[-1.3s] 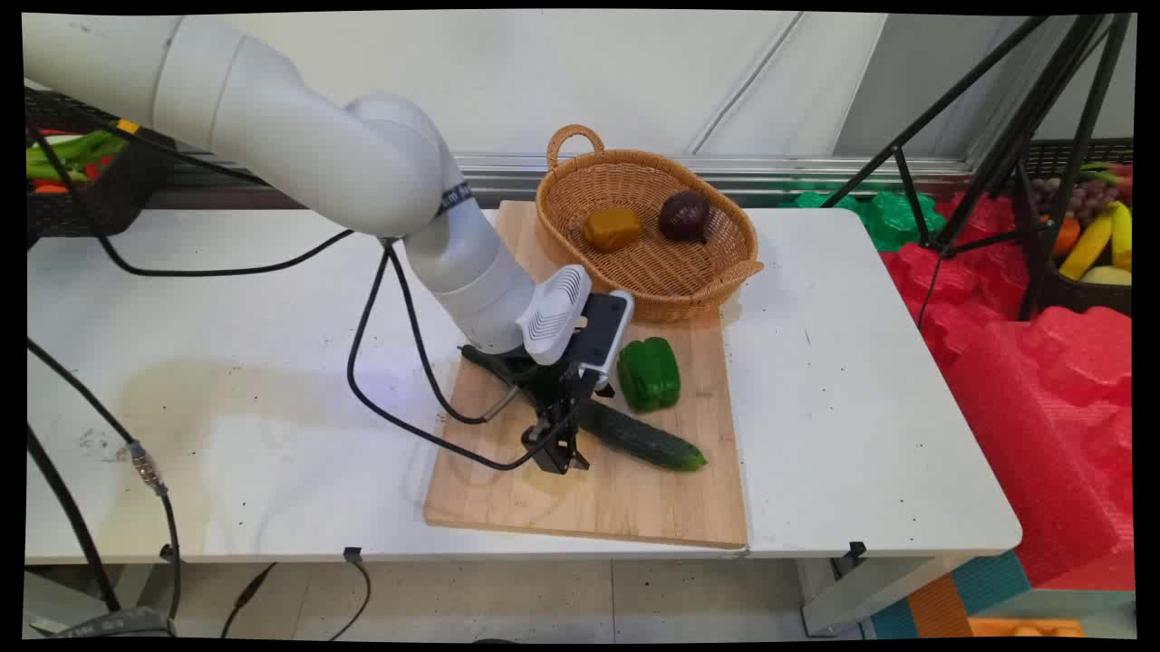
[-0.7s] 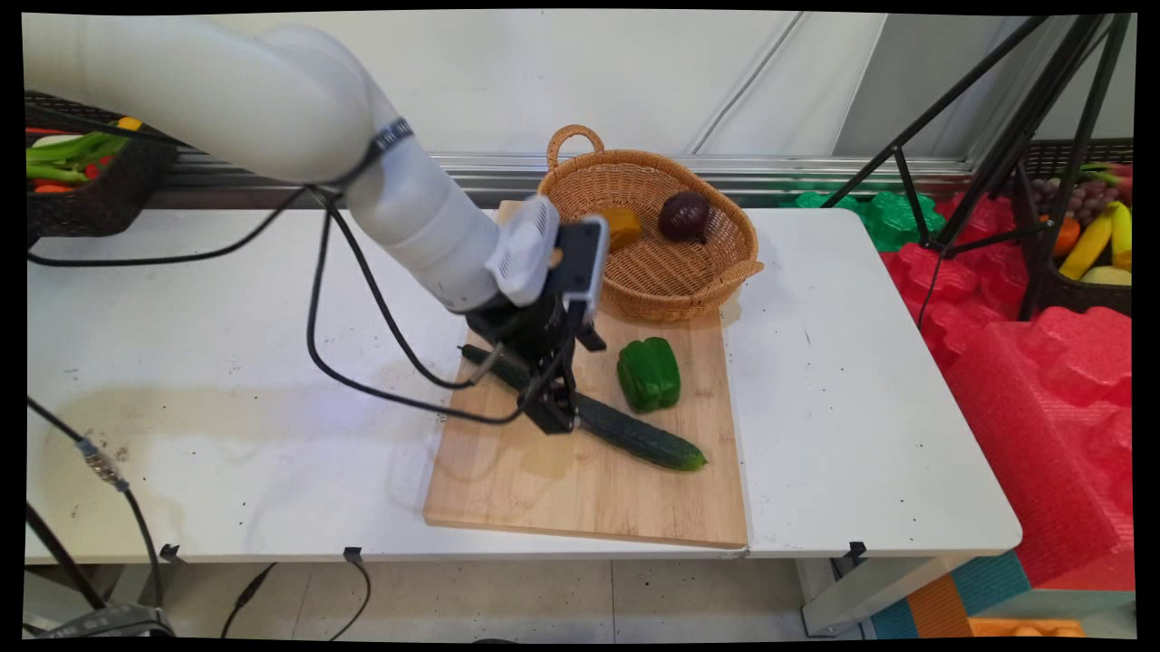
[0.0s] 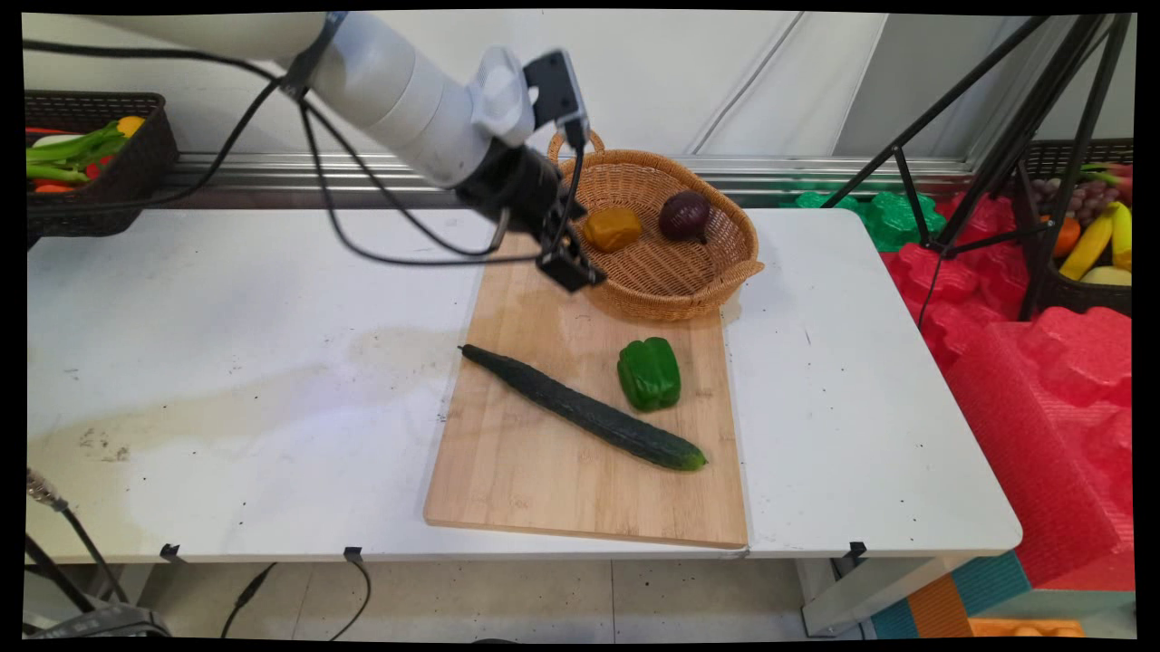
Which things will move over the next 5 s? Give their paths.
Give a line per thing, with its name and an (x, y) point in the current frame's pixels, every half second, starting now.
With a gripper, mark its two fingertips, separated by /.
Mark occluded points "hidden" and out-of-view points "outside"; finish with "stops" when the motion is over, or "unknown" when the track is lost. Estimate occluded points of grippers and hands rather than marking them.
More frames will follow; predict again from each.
yellow bell pepper: (613, 228) (613, 228) (613, 228) (612, 228) (610, 228) (610, 224) (612, 197) (586, 207) (555, 257) (553, 293) (562, 308)
black robot gripper: (589, 286)/(582, 214) (606, 226)/(587, 173) (617, 218)/(594, 176) (624, 230)/(601, 192) (629, 239)/(607, 206) (630, 234)/(610, 207) (632, 206)/(613, 179) (604, 220)/(591, 188) (568, 276)/(561, 238) (564, 315)/(557, 275) (573, 330)/(565, 290)

